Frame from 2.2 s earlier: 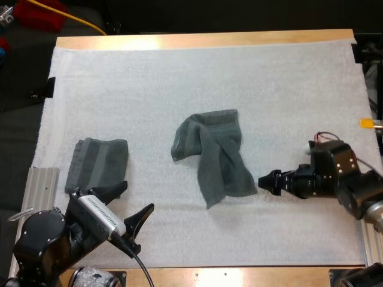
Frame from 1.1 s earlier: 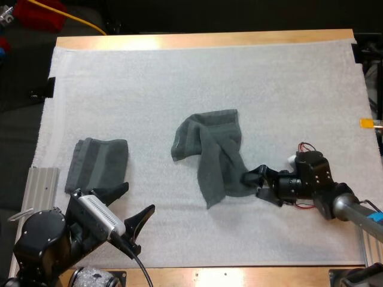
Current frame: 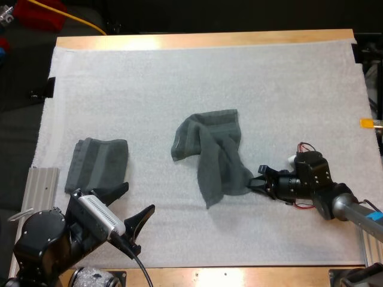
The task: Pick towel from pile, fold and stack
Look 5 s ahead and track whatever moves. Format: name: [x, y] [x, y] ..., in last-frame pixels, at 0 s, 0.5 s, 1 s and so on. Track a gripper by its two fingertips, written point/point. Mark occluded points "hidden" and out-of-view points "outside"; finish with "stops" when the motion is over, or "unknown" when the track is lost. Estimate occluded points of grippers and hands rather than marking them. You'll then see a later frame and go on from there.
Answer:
dark grey towel: [215, 152] [217, 154] [230, 164] [243, 167] [251, 169] stops
robot's left gripper: [129, 190]/[152, 208] [129, 190]/[152, 208] [140, 199]/[161, 215] [141, 199]/[161, 216] [160, 210]/[174, 217] [161, 206]/[175, 213] [174, 214]/[192, 227] [208, 212]/[225, 235] [210, 203]/[224, 226] [218, 203]/[230, 226] [222, 202]/[233, 225]
robot's right gripper: [251, 182]/[253, 182] [264, 178]/[265, 178] [292, 180]/[293, 180] [319, 181]/[321, 181] [321, 185]/[323, 186] [320, 186]/[321, 186] [318, 187]/[320, 187] stops

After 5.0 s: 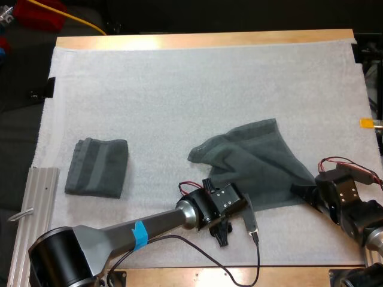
dark grey towel: [251, 169] [251, 169] [249, 166] [247, 163] [245, 163] [240, 174] [237, 192] [234, 218] [231, 225] [229, 219] [226, 207]
robot's left gripper: [222, 202]/[233, 225] [225, 209]/[230, 219] [224, 208]/[225, 209] [218, 201]/[218, 201] [197, 181]/[197, 181] [199, 171]/[199, 171] [183, 185]/[183, 185] [183, 206]/[183, 206] [186, 208]/[186, 208] [182, 190]/[182, 190] [193, 171]/[193, 171]
robot's right gripper: [316, 187]/[318, 187] [315, 188]/[317, 188] [315, 188]/[316, 188] [298, 190]/[300, 190] [300, 170]/[302, 170] [290, 171]/[292, 170] [287, 179]/[289, 178] [281, 205]/[283, 204] [279, 217]/[280, 215] [279, 204]/[281, 203] [279, 167]/[281, 167]

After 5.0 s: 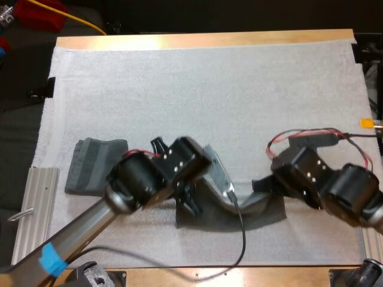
dark grey towel: [226, 207] [225, 195] [225, 184] [224, 175] [223, 169] stops
robot's left gripper: [193, 171]/[193, 171] [193, 148]/[193, 148] [190, 136]/[190, 136] [182, 129]/[182, 129] [175, 126]/[185, 131] [164, 129]/[185, 137] [159, 130]/[181, 136] [150, 136]/[175, 142] [164, 155]/[189, 165] [153, 172]/[180, 182] [139, 186]/[167, 195]
robot's right gripper: [279, 167]/[281, 167] [271, 144]/[273, 144] [269, 136]/[270, 136] [271, 125]/[272, 126] [269, 116]/[271, 118] [255, 102]/[275, 110] [266, 127]/[289, 125] [277, 148]/[301, 142] [288, 159]/[313, 153] [297, 171]/[324, 164] [298, 201]/[323, 194]

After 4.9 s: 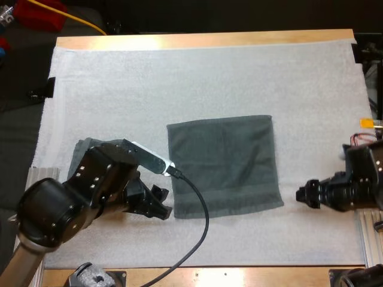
robot's left gripper: [142, 182]/[169, 190] [130, 208]/[157, 214] [135, 211]/[161, 217] [137, 213]/[162, 219] [137, 213]/[162, 219] [137, 213]/[162, 219] [138, 213]/[163, 220] [145, 212]/[173, 216] [162, 216]/[186, 214] [172, 213]/[196, 210] [178, 215]/[202, 211]
robot's right gripper: [299, 196]/[324, 190] [284, 204]/[306, 202] [272, 198]/[290, 203] [270, 194]/[288, 201] [268, 192]/[286, 199] [270, 193]/[285, 199] [278, 199]/[283, 201] [280, 200]/[281, 201] stops

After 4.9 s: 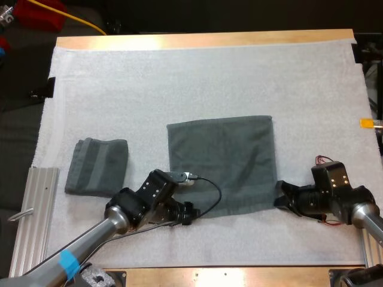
dark grey towel: [223, 167] [223, 167] [223, 167] [223, 167] [223, 167] [223, 170] [224, 175] [225, 179] [225, 170] [223, 165] [224, 160]
robot's left gripper: [176, 216]/[200, 212] [181, 212]/[203, 207] [185, 213]/[207, 208] [186, 214]/[204, 210] [184, 215]/[197, 213] [187, 213]/[189, 212] [185, 221]/[187, 221] [188, 224]/[190, 225] [185, 189]/[187, 188] [185, 170]/[187, 169] [180, 154]/[182, 153]
robot's right gripper: [279, 201]/[280, 201] [279, 201]/[280, 201] [279, 201]/[280, 201] [278, 201]/[279, 201] [278, 201]/[279, 201] [277, 201]/[278, 201] [285, 206]/[286, 206] [284, 205]/[285, 205] [271, 175]/[271, 176] [265, 157]/[266, 158] [273, 147]/[273, 148]

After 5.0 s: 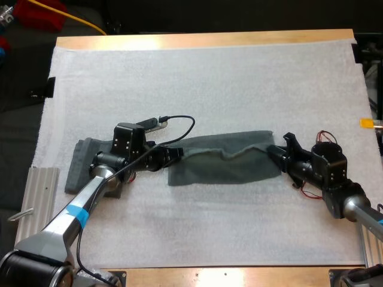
dark grey towel: [224, 160] [224, 158] [224, 158] [224, 158] [224, 158] [224, 158] [224, 158] [224, 158] [224, 158] [229, 160] [258, 163]
robot's left gripper: [180, 154]/[182, 153] [172, 156]/[187, 149] [174, 156]/[192, 149] [169, 157]/[188, 153] [164, 175]/[183, 172] [165, 181]/[183, 179] [165, 184]/[183, 181] [165, 184]/[183, 181] [165, 184]/[183, 181] [170, 187]/[186, 184] [168, 185]/[185, 184]
robot's right gripper: [273, 147]/[273, 148] [273, 146]/[275, 148] [261, 134]/[272, 142] [263, 149]/[277, 156] [270, 165]/[289, 168] [284, 157]/[308, 155] [285, 154]/[305, 155] [277, 152]/[294, 152] [260, 155]/[275, 156] [278, 162]/[279, 162] [308, 163]/[309, 163]

